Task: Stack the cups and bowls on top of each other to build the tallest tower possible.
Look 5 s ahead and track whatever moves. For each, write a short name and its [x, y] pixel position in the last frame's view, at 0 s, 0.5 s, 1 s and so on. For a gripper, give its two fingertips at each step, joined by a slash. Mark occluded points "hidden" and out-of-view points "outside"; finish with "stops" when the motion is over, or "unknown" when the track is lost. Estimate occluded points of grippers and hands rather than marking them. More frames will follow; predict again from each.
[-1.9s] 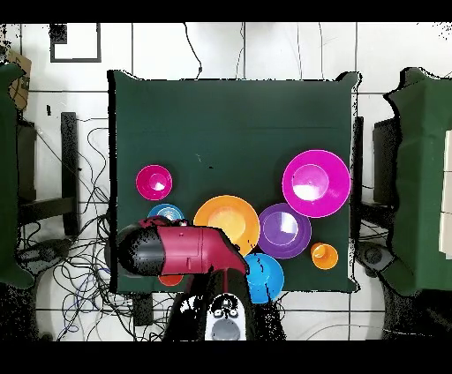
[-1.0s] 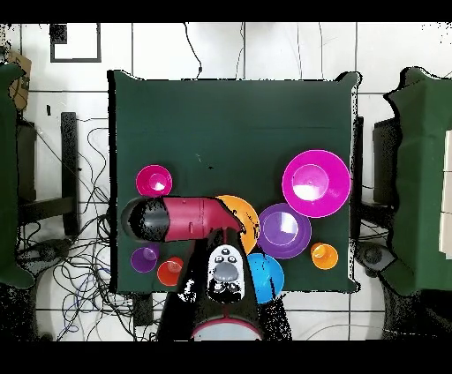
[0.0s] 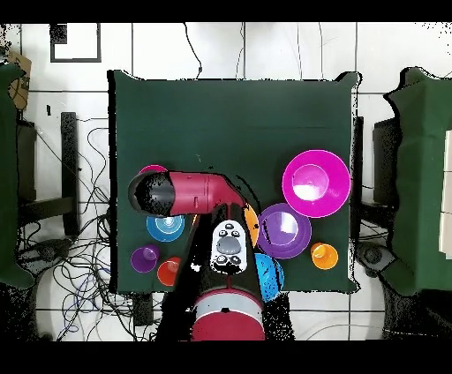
gripper: [172, 182]/[187, 182] [172, 189]/[187, 189] [177, 189]/[191, 190] [178, 191]/[192, 192] [178, 196]/[192, 196] [179, 200]/[192, 200] [179, 198]/[193, 198] [179, 198]/[192, 198] [178, 205]/[191, 205] [175, 213]/[188, 213] [173, 215]/[187, 215]

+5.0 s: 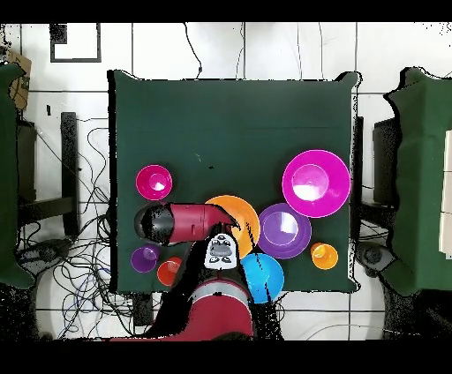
small blue bowl: hidden hidden hidden hidden [163, 227] [163, 227] [158, 227] [158, 227] [156, 219] [160, 210] [161, 204]
gripper: [173, 215]/[187, 215] [173, 217]/[186, 217] [172, 223]/[184, 222] [173, 228]/[185, 227] [173, 227]/[186, 226] [174, 227]/[186, 226] [177, 224]/[177, 224] [177, 223]/[177, 223] [175, 215]/[175, 215] [181, 204]/[181, 204] [183, 201]/[183, 201]

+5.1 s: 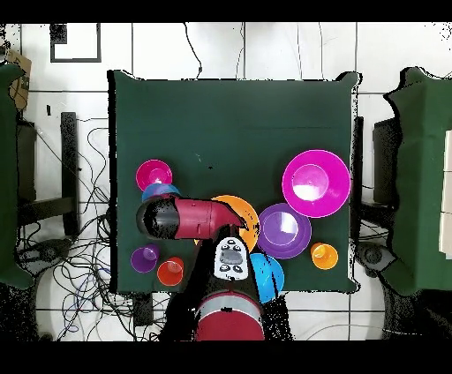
small blue bowl: [161, 203] [153, 200] [150, 198] [149, 198] [150, 188] [154, 178] [156, 168] [165, 155] [180, 142] [201, 136] [207, 142]
gripper: [182, 200]/[182, 200] [176, 198]/[176, 198] [173, 195]/[173, 195] [172, 194]/[172, 194] [173, 186]/[173, 186] [177, 175]/[177, 175] [181, 168]/[181, 168] [188, 154]/[188, 154] [203, 140]/[203, 140] [224, 135]/[224, 135] [228, 142]/[228, 142]

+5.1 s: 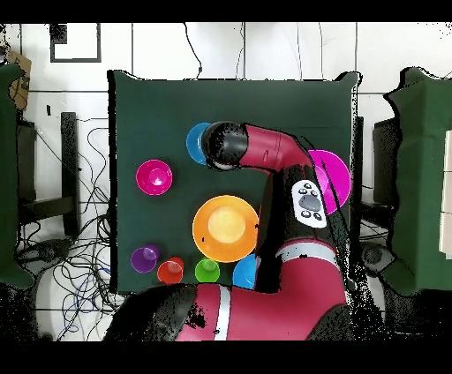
small blue bowl: [207, 143] [208, 143] [219, 140] [232, 138] [222, 148] [217, 149] [216, 148] [215, 149] [216, 145] stops
gripper: [226, 145]/[226, 145] [228, 140]/[228, 140] [247, 133]/[247, 133] [254, 136]/[254, 136] [238, 148]/[238, 148] [232, 149]/[232, 149] [232, 145]/[232, 145] [233, 145]/[233, 145] [228, 143]/[241, 145] [229, 143]/[242, 144] [222, 152]/[237, 152]

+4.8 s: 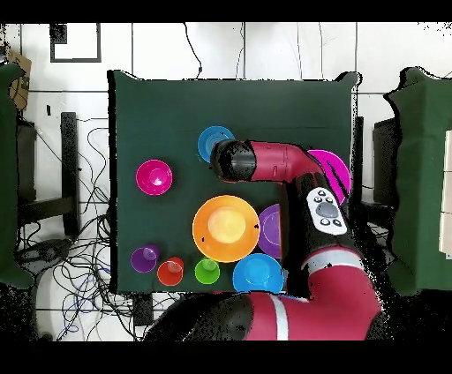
gripper: [227, 148]/[241, 149] [212, 155]/[226, 155] [189, 171]/[204, 170] [191, 184]/[206, 183] [195, 191]/[210, 190] [197, 200]/[211, 199] [202, 209]/[216, 208] [202, 215]/[216, 214] [198, 213]/[212, 212] stops

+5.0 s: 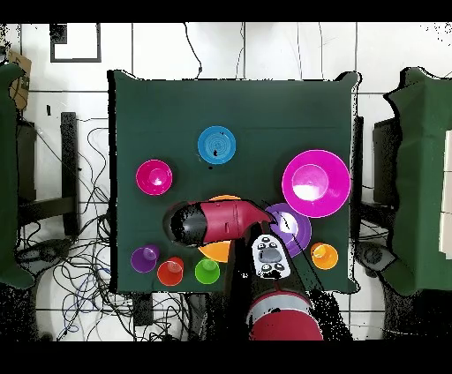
large orange bowl: [226, 229] [226, 229] [226, 229] [227, 229] [230, 230] [229, 230] [225, 227] [226, 224] [232, 224] [232, 220] [231, 220]
gripper: [195, 215]/[209, 214] [191, 215]/[205, 214] [189, 218]/[202, 217] [191, 224]/[204, 223] [197, 227]/[210, 226] [196, 230]/[209, 229] [192, 236]/[204, 234] [200, 233]/[205, 233] [204, 227]/[206, 227] [204, 222]/[205, 221] [201, 224]/[202, 224]

